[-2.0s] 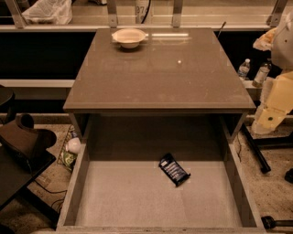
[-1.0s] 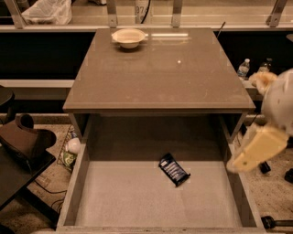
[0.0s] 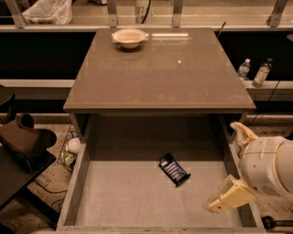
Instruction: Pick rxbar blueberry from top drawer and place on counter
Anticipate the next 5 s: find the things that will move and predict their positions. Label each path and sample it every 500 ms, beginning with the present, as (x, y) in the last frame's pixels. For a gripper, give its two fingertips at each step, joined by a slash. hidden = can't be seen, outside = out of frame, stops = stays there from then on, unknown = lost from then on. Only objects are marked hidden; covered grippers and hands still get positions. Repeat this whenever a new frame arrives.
robot gripper with yellow fingers: (208, 208)/(233, 125) (184, 204)/(207, 135) (169, 202)/(192, 142) (160, 202)/(183, 148) (157, 198)/(181, 149) (157, 192)/(184, 147) (158, 186)/(187, 145) (158, 184)/(182, 149) (158, 183)/(177, 153) (158, 180)/(173, 156) (161, 173)/(168, 159)

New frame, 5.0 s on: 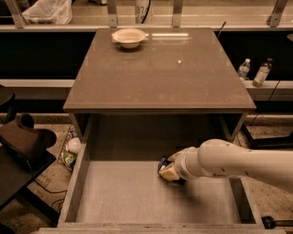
dark blue rxbar blueberry snack bar: (173, 171) (172, 170) (170, 157) (174, 139) (174, 137) (176, 139) (178, 149) (187, 154) (196, 141) (197, 117) (200, 108)
robot gripper with yellow fingers: (161, 173)/(168, 159) (159, 173)/(167, 159) (157, 159)/(165, 148) (160, 141)/(166, 130) (160, 139)/(166, 129) (161, 141)/(167, 131) (163, 150)/(168, 139) (171, 156)/(178, 144) (180, 144)/(186, 133) (180, 118)/(185, 110) (180, 106)/(185, 98)

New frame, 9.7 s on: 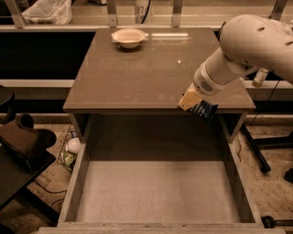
dark blue rxbar blueberry snack bar: (200, 108) (200, 108) (197, 125) (194, 150) (193, 158) stops
robot gripper with yellow fingers: (180, 106)/(185, 98) (180, 106)/(185, 98) (179, 111)/(190, 93) (177, 117)/(197, 85) (186, 130)/(212, 90) (202, 167)/(232, 117) (205, 182)/(235, 128) (198, 187)/(226, 133) (185, 189)/(210, 140) (178, 191)/(200, 144) (176, 188)/(195, 141)

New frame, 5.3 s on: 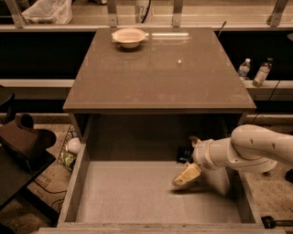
dark blue rxbar blueberry snack bar: (193, 158) (193, 158) (193, 158) (193, 158) (194, 159) (192, 158) (192, 159) (191, 158) (192, 158) (192, 158) (198, 154)
robot gripper with yellow fingers: (174, 183)/(191, 138) (174, 184)/(191, 138) (177, 185)/(188, 138) (178, 177)/(183, 146) (178, 168)/(179, 154) (178, 162)/(179, 154) (178, 165)/(179, 153) (178, 172)/(181, 146) (178, 161)/(179, 155) (177, 161)/(178, 155) (184, 156)/(185, 150)

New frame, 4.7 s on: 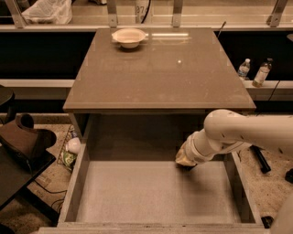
dark blue rxbar blueberry snack bar: (192, 158) (201, 151) (211, 143) (240, 127) (262, 109) (272, 90) (265, 69) (235, 51) (205, 44) (184, 40) (182, 45)
robot gripper with yellow fingers: (177, 161)/(178, 155) (187, 153)/(189, 147) (206, 141)/(208, 135) (237, 118)/(238, 112) (261, 93)/(261, 88) (273, 69)/(273, 65) (266, 48)/(266, 44) (237, 31)/(236, 27) (208, 26)/(208, 21) (188, 22)/(188, 18) (185, 24)/(186, 17)

